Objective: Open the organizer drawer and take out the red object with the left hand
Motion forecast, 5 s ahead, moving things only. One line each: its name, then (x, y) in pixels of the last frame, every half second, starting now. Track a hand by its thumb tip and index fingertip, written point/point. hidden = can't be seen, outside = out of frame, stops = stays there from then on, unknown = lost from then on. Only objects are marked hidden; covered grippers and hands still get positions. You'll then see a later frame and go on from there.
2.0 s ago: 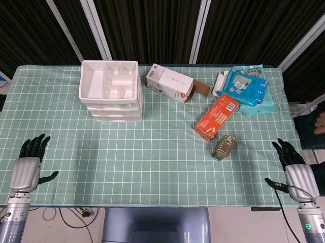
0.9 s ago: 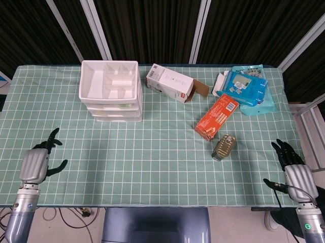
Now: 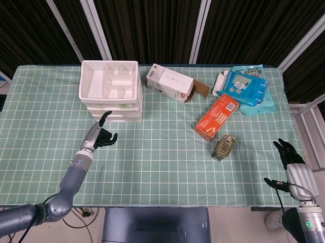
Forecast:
clear plastic organizer drawer: (111, 92) (111, 92) (111, 92) (112, 92) (112, 91) (112, 91) (112, 93) (112, 97) (112, 100) stops
left robot hand: (117, 133)/(111, 111) (123, 130)/(116, 110) (124, 126)/(118, 107) (125, 124)/(120, 107) (125, 123)/(121, 107) (125, 123)/(122, 108) (125, 125)/(122, 110) (123, 128)/(121, 113) (120, 133)/(119, 116) (118, 134)/(117, 113) (113, 127)/(114, 108)

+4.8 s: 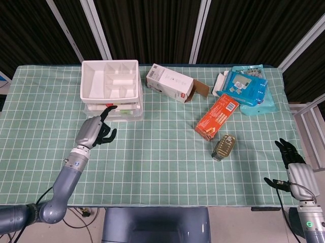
clear plastic organizer drawer: (112, 100) (112, 100) (113, 106) (113, 111) (113, 116) stops
small red object: (109, 104) (109, 104) (109, 109) (109, 114) (110, 120) stops
tiny soccer ball: hidden hidden hidden hidden (102, 110) hidden hidden (93, 131) (93, 131) hidden hidden
left robot hand: (116, 129)/(117, 106) (108, 125)/(109, 110) (108, 130)/(110, 117) (108, 137)/(111, 124) (108, 145)/(112, 133) (110, 138)/(113, 121) (104, 128)/(107, 112) (103, 122)/(105, 108) (107, 123)/(109, 111) (108, 124)/(110, 115) (106, 124)/(108, 117)

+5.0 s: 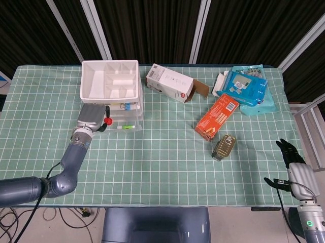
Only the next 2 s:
small red object: (108, 121) (113, 117) (114, 137) (108, 163) (108, 168)
left robot hand: (106, 124)/(108, 117) (110, 121)/(113, 113) (111, 141)/(115, 133) (105, 166)/(109, 159) (106, 170)/(109, 164)

